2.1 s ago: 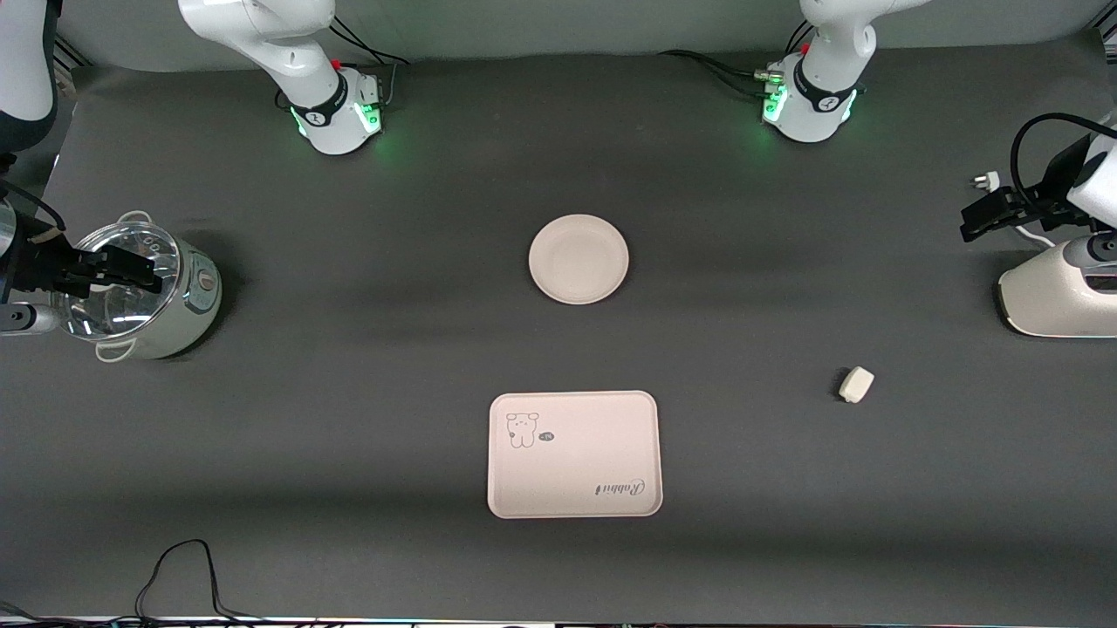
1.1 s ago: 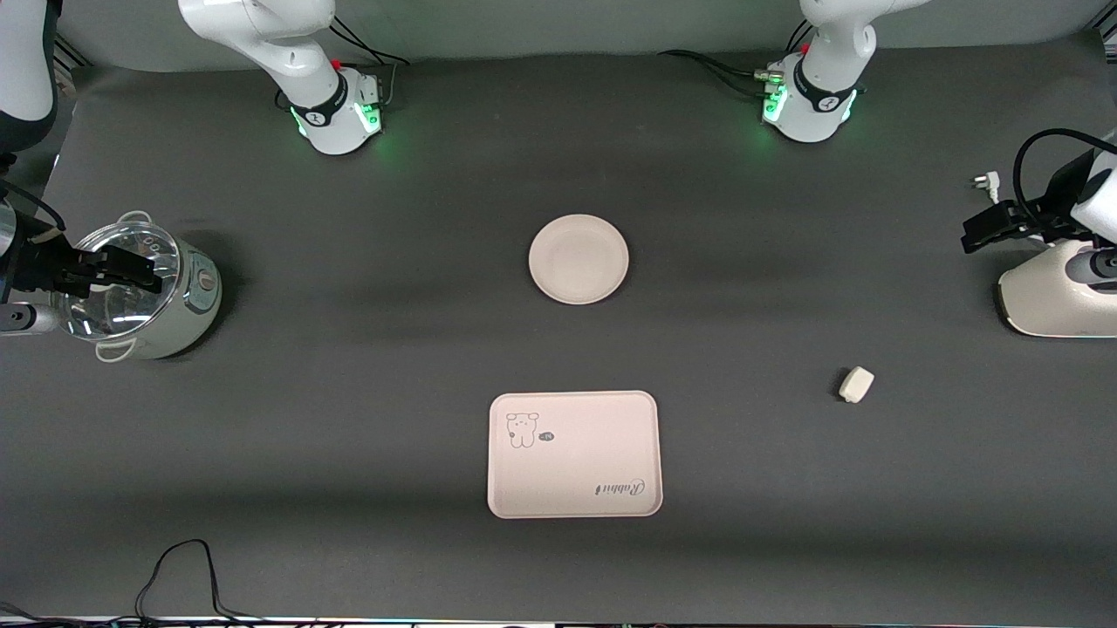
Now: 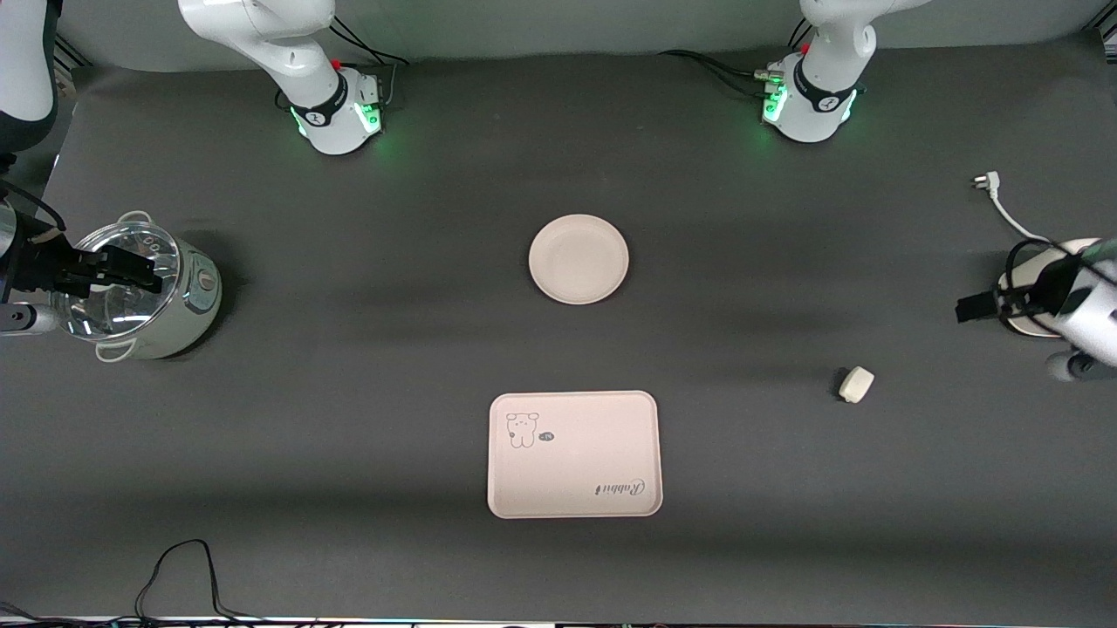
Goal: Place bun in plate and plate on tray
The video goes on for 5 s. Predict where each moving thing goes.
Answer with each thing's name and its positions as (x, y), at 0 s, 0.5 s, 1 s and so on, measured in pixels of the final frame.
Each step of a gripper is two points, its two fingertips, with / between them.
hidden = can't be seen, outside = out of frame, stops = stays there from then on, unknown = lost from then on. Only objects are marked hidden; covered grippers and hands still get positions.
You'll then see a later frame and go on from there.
small white bun: (855, 384) (855, 384) (855, 384) (855, 384) (857, 385) (877, 378) (927, 313) (927, 274) (756, 279) hidden hidden
robot's left gripper: (963, 313)/(1031, 306) (906, 365)/(967, 363) (854, 377)/(905, 377) (828, 384)/(873, 384) (830, 384)/(867, 384) (850, 384)/(870, 384) (907, 289)/(937, 289) (903, 260)/(933, 259) (736, 267)/(763, 264) (630, 255)/(651, 251) (583, 241)/(599, 237)

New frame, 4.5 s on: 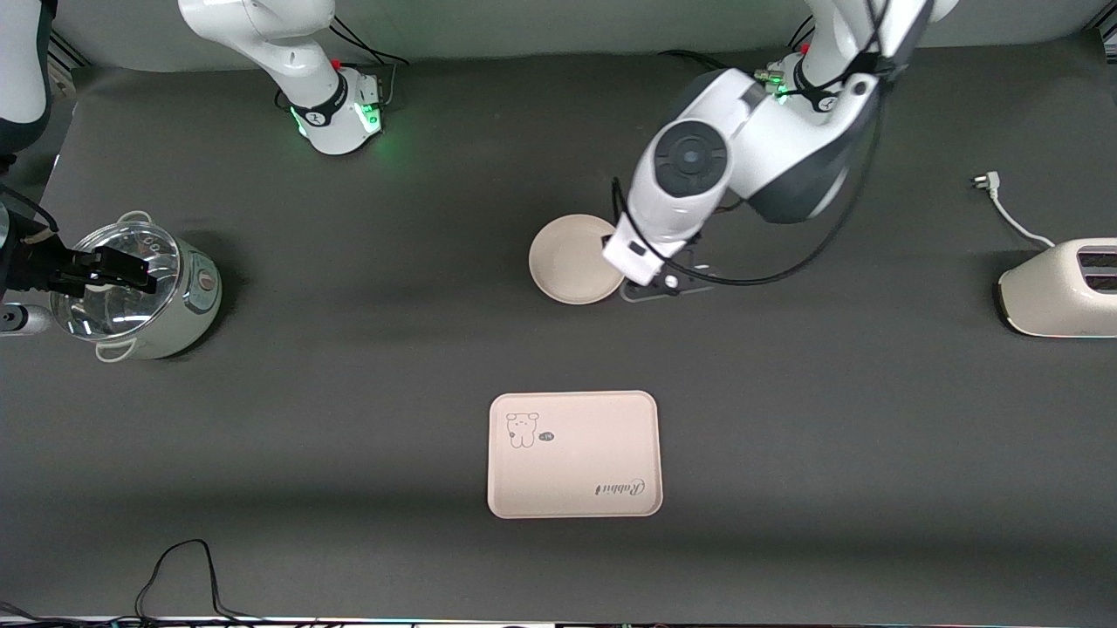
robot's left gripper: (630, 255)/(652, 251) (583, 241)/(600, 237) (563, 243)/(577, 239) (558, 250)/(582, 242) (573, 266)/(614, 248) (694, 321)/(747, 299) (837, 348)/(898, 334) (945, 344)/(1012, 335) (971, 338)/(1042, 331) (962, 285)/(1036, 276) (953, 251)/(1026, 239)
robot's right gripper: (85, 290)/(151, 287) (85, 290)/(151, 287) (86, 290)/(151, 287) (86, 290)/(151, 287) (86, 290)/(152, 287) (123, 284)/(186, 278) (248, 239)/(312, 236) (422, 175)/(484, 175) (481, 145)/(541, 137) (491, 195)/(544, 190) (492, 235)/(538, 231)

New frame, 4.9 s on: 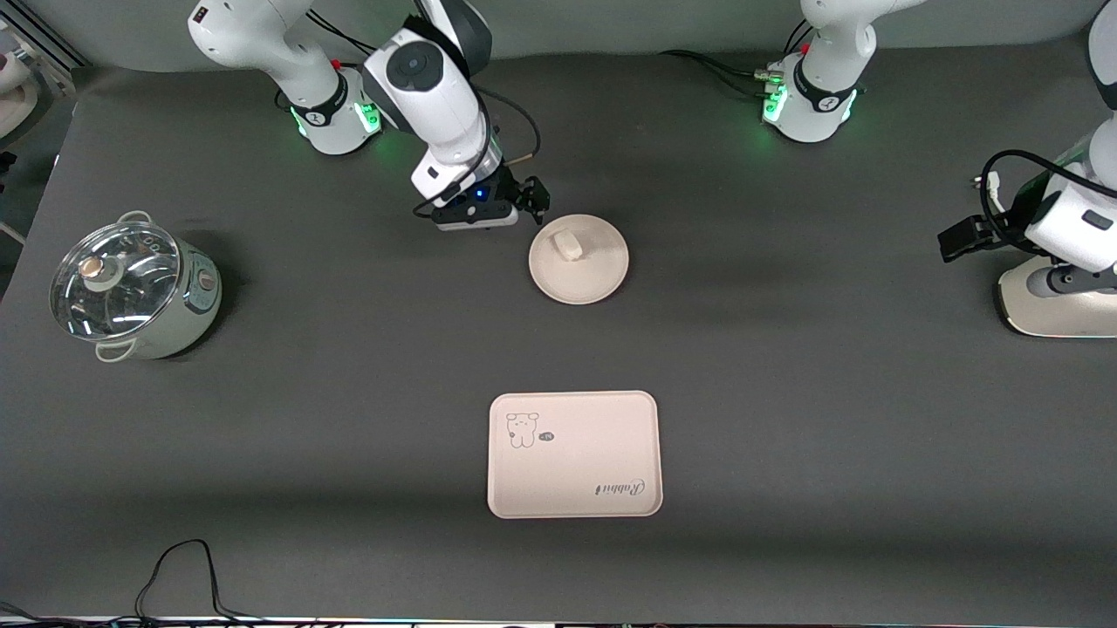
small white bun: (567, 244) (567, 244) (567, 244) (567, 244) (564, 246) (566, 250) (566, 244) (570, 287) (575, 355) (577, 423) (576, 438)
round beige plate: (578, 258) (578, 258) (578, 258) (578, 258) (576, 260) (577, 265) (576, 261) (580, 306) (583, 377) (584, 445) (582, 457)
robot's left gripper: (948, 255)/(1021, 244) (945, 246)/(1015, 235) (946, 239)/(1016, 228) (968, 250)/(1041, 242) (974, 262)/(1047, 255) (977, 261)/(1050, 254) (975, 261)/(1048, 254) (974, 262)/(1047, 255) (972, 263)/(1045, 256) (964, 257)/(1040, 252) (981, 252)/(1057, 244)
robot's right gripper: (490, 224)/(538, 220) (502, 256)/(545, 251) (503, 266)/(544, 262) (505, 264)/(545, 259) (524, 265)/(533, 264) (529, 265)/(531, 265) (523, 265)/(525, 264) (518, 280)/(520, 280) (534, 372)/(535, 373) (526, 433)/(527, 433) (529, 443)/(530, 444)

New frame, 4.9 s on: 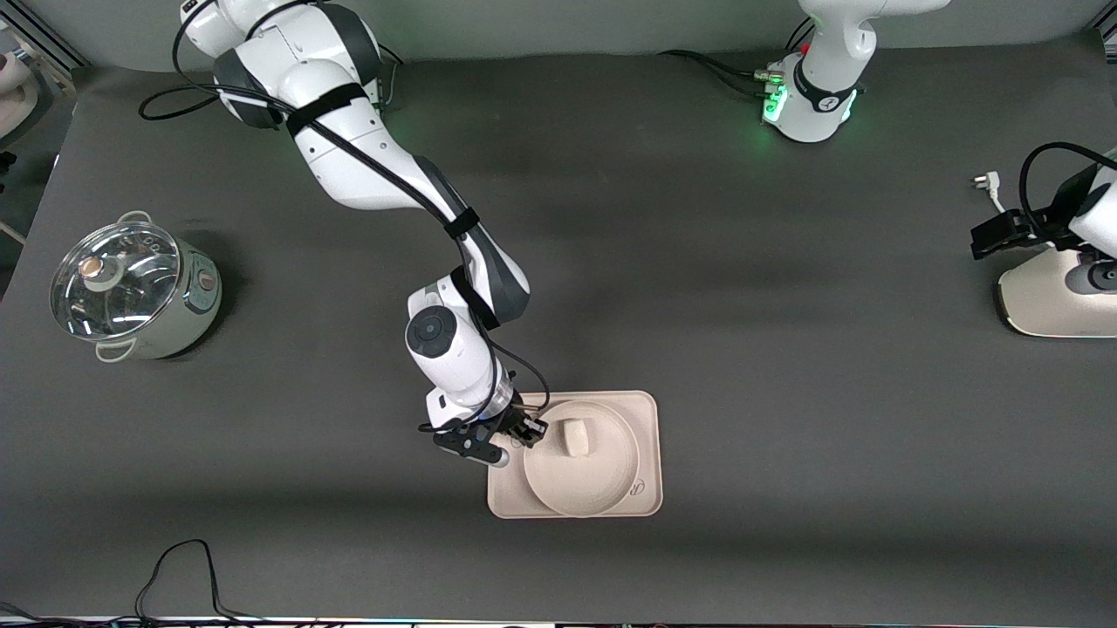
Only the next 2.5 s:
robot's right gripper: (529, 443)/(530, 443) (532, 443)/(534, 444) (516, 436)/(546, 445) (485, 412)/(531, 426) (316, 339)/(371, 345) (159, 285)/(220, 278)

